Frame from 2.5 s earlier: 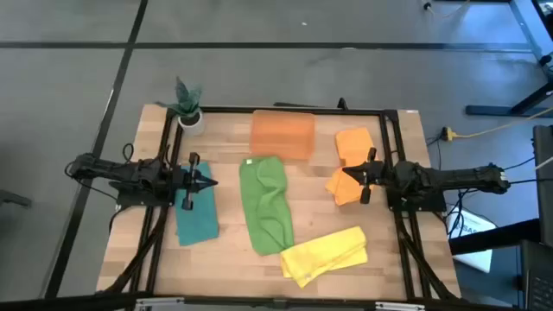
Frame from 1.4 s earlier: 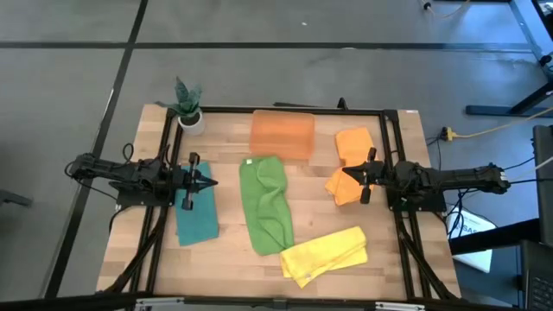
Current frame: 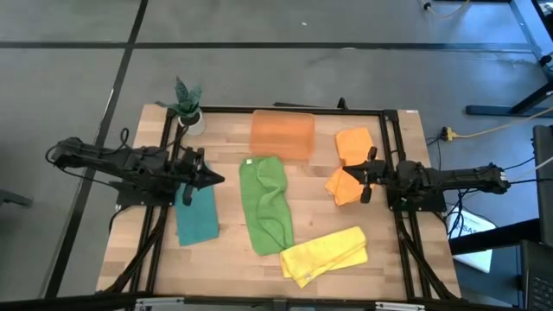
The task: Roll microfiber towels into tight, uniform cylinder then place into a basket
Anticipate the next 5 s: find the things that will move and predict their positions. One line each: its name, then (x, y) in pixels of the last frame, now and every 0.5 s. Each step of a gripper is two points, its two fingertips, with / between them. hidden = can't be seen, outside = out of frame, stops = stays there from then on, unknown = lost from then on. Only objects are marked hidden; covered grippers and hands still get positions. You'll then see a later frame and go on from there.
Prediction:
robot's left gripper: (225, 179)/(225, 179) (228, 176)/(228, 176) (227, 195)/(227, 195) (227, 209)/(227, 209) (232, 207)/(232, 209) (248, 213)/(248, 217) (268, 217)/(267, 220) stops
robot's right gripper: (343, 168)/(343, 167) (342, 175)/(342, 174) (344, 172)/(344, 172) (337, 182)/(337, 182) (329, 189)/(328, 181) (331, 197)/(329, 188) stops

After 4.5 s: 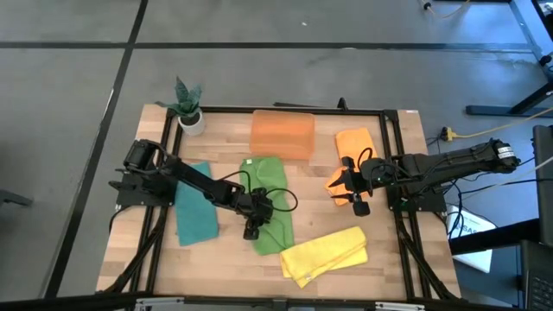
robot's left gripper: (270, 220)/(269, 223) (270, 219)/(270, 222) (269, 220)/(269, 223) (271, 222)/(271, 223) (267, 232)/(267, 232) (265, 235)/(265, 236) (269, 232)/(268, 236) (276, 237)/(275, 241) (275, 240)/(273, 244) stops

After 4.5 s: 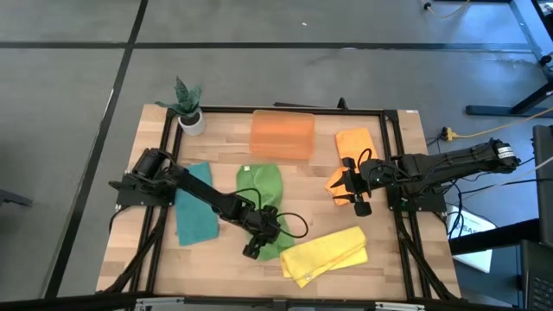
robot's left gripper: (273, 240)/(272, 243) (273, 241)/(273, 241) (264, 252)/(264, 252) (260, 255)/(260, 255) (262, 251)/(262, 251) (262, 250)/(260, 254) (256, 245)/(255, 248) (253, 199)/(253, 203) (257, 185)/(257, 188) stops

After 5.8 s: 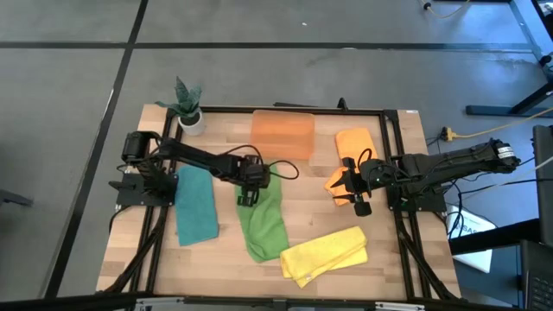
robot's left gripper: (257, 184)/(257, 184) (248, 179)/(248, 179) (237, 180)/(237, 180) (237, 182)/(237, 182) (239, 181)/(239, 184) (247, 193)/(247, 196) (257, 229)/(256, 233) (254, 210)/(255, 213) (250, 210)/(251, 214) (250, 209)/(250, 213) (250, 206)/(250, 209)

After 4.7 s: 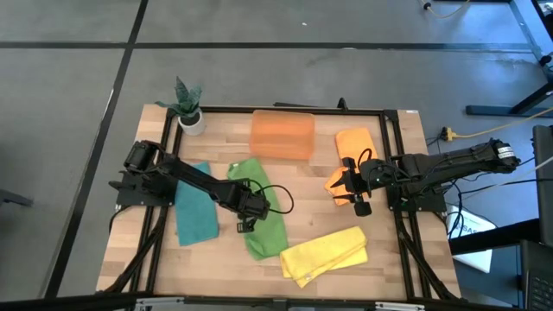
robot's left gripper: (250, 206)/(250, 209) (250, 206)/(250, 210) (249, 209)/(249, 210) (249, 209)/(249, 210) (253, 207)/(253, 208) (250, 199)/(250, 202) (248, 201)/(249, 204) (248, 202)/(249, 205) (248, 205)/(248, 205) (241, 208)/(241, 208) (240, 210)/(240, 210)

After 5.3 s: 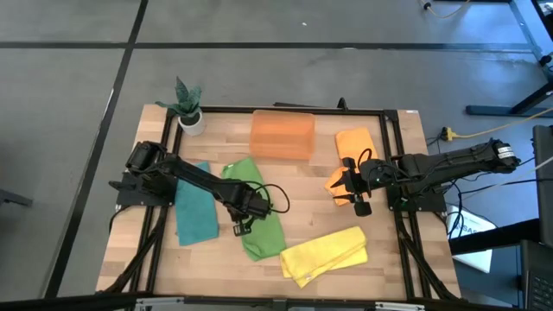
green microfiber towel: (254, 209) (254, 209) (254, 209) (254, 209) (254, 209) (254, 209) (254, 210) (254, 210) (255, 205) (254, 199) (254, 196)
robot's left gripper: (240, 211)/(240, 214) (239, 215)/(240, 218) (248, 238)/(249, 241) (251, 247)/(251, 250) (254, 246)/(254, 249) (247, 242)/(248, 248) (248, 244)/(248, 250) (248, 248)/(248, 252) (247, 231)/(247, 231) (248, 225)/(248, 225) (249, 226)/(249, 226)
robot's right gripper: (333, 198)/(331, 188) (332, 198)/(330, 188) (318, 213)/(313, 204) (306, 224)/(300, 216) (306, 225)/(300, 217) (306, 225)/(300, 217) (306, 225)/(300, 217) (306, 225)/(300, 217) (305, 225)/(299, 216) (298, 226)/(292, 219) (287, 229)/(281, 223)

